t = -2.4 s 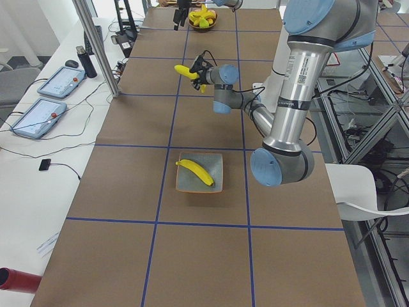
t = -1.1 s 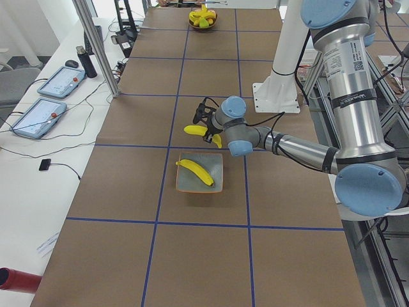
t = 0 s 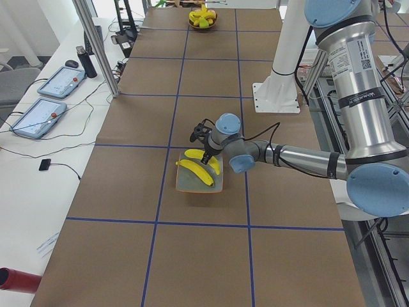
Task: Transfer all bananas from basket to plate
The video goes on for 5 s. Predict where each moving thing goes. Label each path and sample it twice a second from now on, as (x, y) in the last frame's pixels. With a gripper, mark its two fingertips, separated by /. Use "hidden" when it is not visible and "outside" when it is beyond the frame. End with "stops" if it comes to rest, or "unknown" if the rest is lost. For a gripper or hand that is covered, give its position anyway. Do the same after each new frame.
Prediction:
yellow banana: (204, 157) (204, 162) (203, 166) stops
robot's left gripper: (203, 162)/(207, 156) (201, 166)/(205, 160) (199, 170)/(205, 162) (198, 170)/(205, 160) (197, 166)/(207, 152) (196, 162)/(206, 148) (191, 157)/(202, 143) stops
robot's right gripper: (181, 5)/outside (181, 5)/outside (181, 5)/outside (181, 5)/outside (181, 5)/outside (181, 5)/outside (184, 6)/outside (189, 3)/outside (194, 2)/outside (196, 9)/(190, 5) (201, 12)/(195, 8)

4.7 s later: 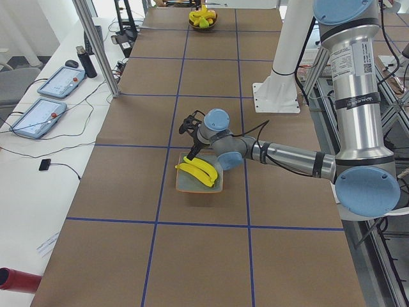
yellow banana: (203, 12) (203, 12) (203, 12) (202, 12) (201, 12) (200, 12) (196, 10) (192, 8) (183, 8) (176, 12) (172, 23)
robot's left gripper: (190, 157)/(201, 142) (190, 157)/(201, 143) (190, 157)/(201, 143) (190, 157)/(200, 142) (190, 156)/(200, 142) (190, 156)/(200, 142) (190, 157)/(200, 143) (190, 157)/(200, 143) (189, 157)/(200, 142) (186, 148)/(196, 133) (178, 122)/(185, 105)
robot's right gripper: (198, 11)/(192, 7) (202, 12)/(196, 9) (201, 13)/(195, 8) (200, 15)/(195, 10) (202, 17)/(198, 13) (202, 17)/(199, 14) (199, 16)/(196, 14) (193, 11)/(191, 9) (182, 6)/(180, 3) (174, 14)/(174, 12) (166, 25)/(169, 24)

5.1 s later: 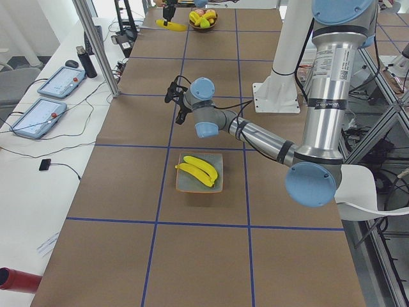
yellow banana: (171, 26) (173, 36) (175, 47) (180, 49) (183, 49) (184, 50) (186, 52) (188, 65) (190, 77) (191, 97) (193, 121)
robot's left gripper: (177, 114)/(184, 98) (179, 84)/(183, 67) (190, 69)/(194, 51) (196, 65)/(200, 47) (197, 63)/(201, 48) (198, 58)/(200, 51) (198, 59)/(200, 51) (197, 65)/(199, 57) (202, 85)/(203, 78) (210, 113)/(212, 106) (208, 138)/(210, 130)
robot's right gripper: (165, 28)/(168, 27) (165, 40)/(169, 41) (169, 46)/(173, 47) (175, 49)/(179, 51) (181, 48)/(184, 50) (182, 49)/(185, 51) (181, 45)/(186, 49) (177, 38)/(182, 40) (171, 31)/(174, 28) (173, 19)/(174, 14) (177, 10)/(174, 4)

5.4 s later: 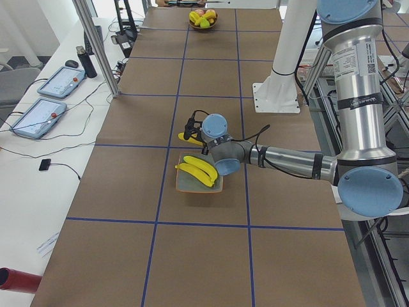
yellow banana: (194, 139) (195, 144) (197, 147) (199, 151) (202, 157) (204, 162) stops
robot's left gripper: (206, 146)/(208, 139) (206, 150)/(209, 142) (207, 156)/(211, 149) (212, 158)/(216, 151) (210, 167)/(215, 160) (209, 169)/(213, 163) (207, 171)/(214, 161) (205, 173)/(215, 159) (202, 171)/(213, 156) (195, 166)/(206, 150) (194, 165)/(204, 149)
robot's right gripper: (178, 6)/outside (179, 6)/outside (179, 6)/outside (179, 6)/outside (179, 6)/outside (179, 6)/outside (179, 6)/outside (178, 6)/outside (179, 6)/outside (186, 9)/(182, 3) (201, 11)/(196, 5)

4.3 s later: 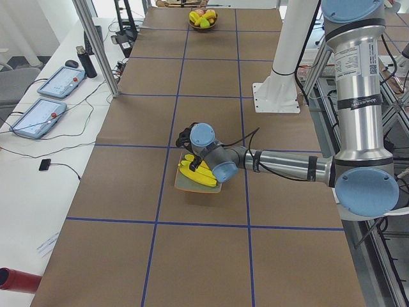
yellow banana: (209, 15) (209, 15) (209, 15) (209, 15) (208, 15) (207, 16) (206, 16) (204, 17) (197, 13) (188, 8) (179, 4)
robot's right gripper: (182, 7)/(178, 1) (194, 11)/(189, 5) (210, 9)/(205, 4) (214, 9)/(209, 2) (212, 13)/(209, 7) (213, 17)/(210, 10) (213, 19)/(210, 14) (212, 18)/(209, 15) (208, 14)/(206, 11) (203, 8)/(200, 4) (189, 6)/(186, 2)

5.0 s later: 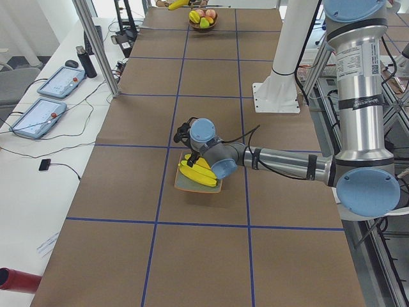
yellow banana: (179, 3) (175, 19) (171, 35) (170, 47) (172, 56) (177, 60) (181, 61) stops
robot's left gripper: (194, 162)/(204, 147) (190, 154)/(200, 138) (180, 129)/(187, 111) (176, 100)/(177, 82) (178, 83)/(174, 65) (174, 73)/(167, 56) (174, 74)/(167, 58) (178, 74)/(171, 58) (180, 72)/(174, 60) (179, 70)/(176, 63) (179, 70)/(176, 63)
robot's right gripper: (190, 6)/(187, 2) (181, 15)/(177, 13) (179, 32)/(175, 30) (181, 53)/(177, 50) (184, 61)/(180, 56) (190, 66)/(186, 60) (193, 66)/(189, 60) (193, 66)/(189, 60) (193, 66)/(189, 60) (193, 66)/(189, 60) (196, 66)/(188, 55)

